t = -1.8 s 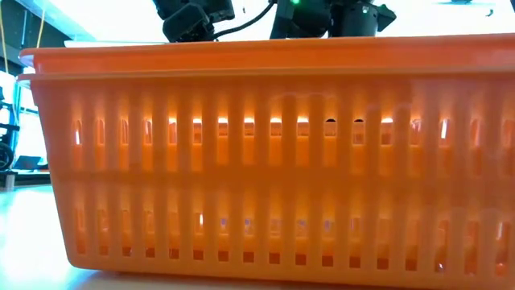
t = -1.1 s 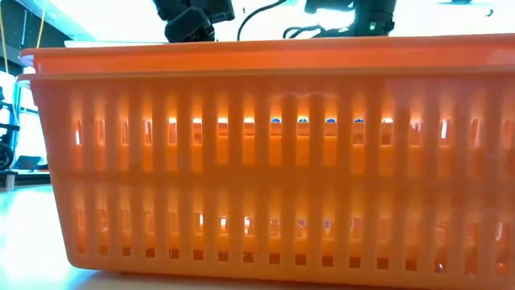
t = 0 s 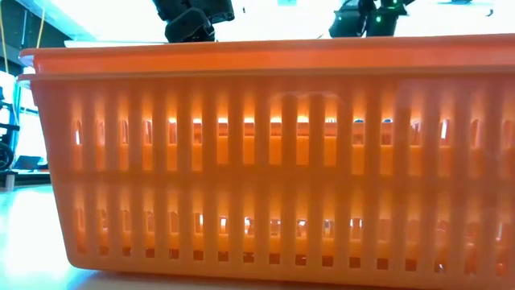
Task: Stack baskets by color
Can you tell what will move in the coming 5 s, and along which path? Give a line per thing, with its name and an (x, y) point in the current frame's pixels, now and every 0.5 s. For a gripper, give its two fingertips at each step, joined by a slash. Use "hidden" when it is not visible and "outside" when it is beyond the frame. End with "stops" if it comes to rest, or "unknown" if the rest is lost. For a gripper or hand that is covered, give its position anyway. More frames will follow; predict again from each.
right gripper: (358, 161)/(386, 161) (358, 165)/(386, 165) (358, 168)/(386, 168) (362, 169)/(386, 169) (366, 169)/(386, 169) (366, 169)/(386, 169) (366, 170)/(386, 170) (366, 172)/(384, 172) stops

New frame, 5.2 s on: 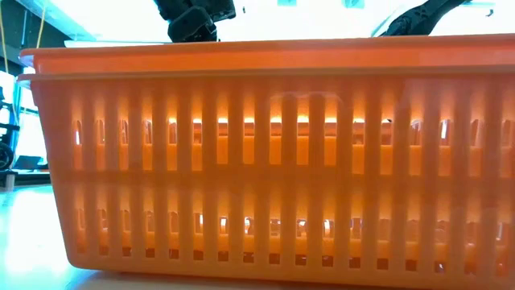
left gripper: (207, 102)/(223, 102) (207, 102)/(223, 102) (207, 102)/(223, 102) (207, 102)/(223, 102) (207, 102)/(223, 102) (193, 111)/(215, 111) (157, 119)/(191, 119) (142, 132)/(178, 132) (140, 145)/(174, 145) (148, 154)/(177, 154) (155, 163)/(180, 163)
right gripper: (366, 173)/(382, 173) (366, 173)/(382, 173) (370, 173)/(386, 173) (370, 173)/(386, 173) (370, 170)/(389, 170) (377, 156)/(400, 156) (375, 150)/(399, 150) (372, 149)/(396, 149) stops

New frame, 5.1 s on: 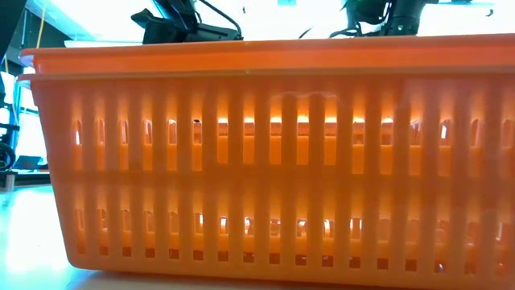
orange slotted basket: hidden hidden hidden hidden (141, 44) (184, 13) (201, 0) (174, 0) (180, 19) (195, 26) (210, 28)
left gripper: (157, 165)/(181, 165) (155, 161)/(169, 161) (149, 149)/(155, 149) (146, 93)/(153, 93) outside outside outside outside outside outside (170, 4)/(175, 2)
right gripper: (370, 149)/(394, 149) (364, 147)/(388, 147) (358, 145)/(382, 145) (350, 145)/(374, 145) (342, 141)/(366, 141) (333, 132)/(358, 132) (330, 129)/(354, 129) (340, 103)/(370, 103) (313, 27)/(327, 23) (291, 14)/(302, 19) (273, 19)/(285, 37)

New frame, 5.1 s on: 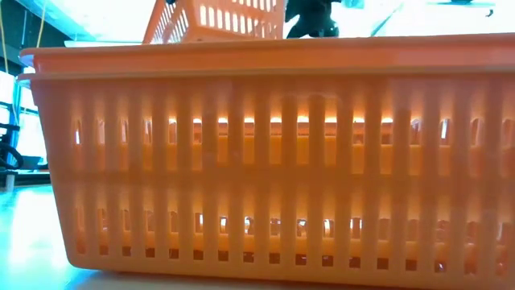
orange slotted basket: (213, 28) (219, 28) (232, 28) (234, 32) (237, 30) (244, 22) (251, 12) (251, 8) (251, 6) (267, 5) (295, 3)
left gripper: (170, 4)/(175, 2) (180, 12)/(185, 9) (201, 13)/(206, 10) (202, 18)/(207, 15) (199, 14)/(204, 11) (201, 7)/(207, 5) (208, 2)/(215, 0) outside outside outside outside
right gripper: (270, 20)/(282, 40) (270, 12)/(282, 28) (274, 4)/(286, 20) (272, 10)/(286, 20) (274, 10)/(288, 18) (279, 7)/(293, 15) (286, 6)/(298, 12) (290, 14)/(299, 19) (291, 18)/(299, 22) (313, 14)/(320, 18) (348, 8)/(354, 11)

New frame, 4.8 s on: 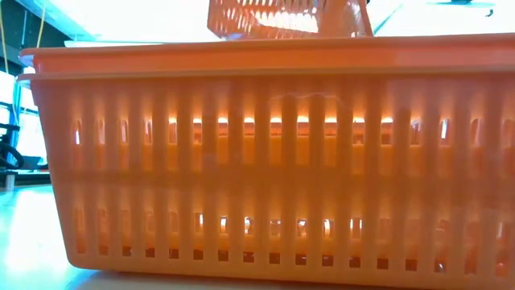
orange slotted basket: (290, 176) (290, 176) (290, 176) (290, 176) (290, 176) (290, 176) (290, 176) (292, 176) (306, 178) (319, 177) (326, 176)
orange slotted basket: (291, 143) (291, 143) (291, 143) (291, 143) (291, 143) (291, 143) (291, 143) (294, 145) (307, 153) (319, 156) (326, 156)
orange slotted basket: (290, 4) (302, 2) (310, 0) (310, 0) (307, 1) (309, 3) (304, 9) (318, 25) (328, 51) (328, 101) (327, 135)
left gripper: outside outside outside (137, 10)/(142, 4) (145, 28)/(150, 23) (150, 38)/(156, 34) (153, 44)/(159, 41) stops
right gripper: (342, 10)/(348, 13) (357, 6)/(364, 9) (366, 4)/(373, 6) (346, 0)/(352, 0) (343, 2)/(350, 2) (335, 6)/(342, 7) (327, 13)/(335, 15) (329, 32)/(337, 34) (333, 52)/(341, 54) (334, 82)/(351, 82) (345, 103)/(371, 103)

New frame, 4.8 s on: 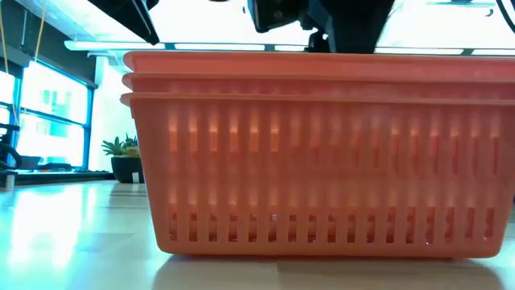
right gripper: (334, 101)/(358, 101) (362, 106)/(391, 106) (389, 111)/(420, 111) (412, 120)/(440, 120) (416, 135)/(444, 135) (404, 144)/(433, 144) (394, 157)/(422, 157) (394, 157)/(422, 157) (391, 153)/(419, 153) (369, 137)/(397, 137) (330, 137)/(358, 137)

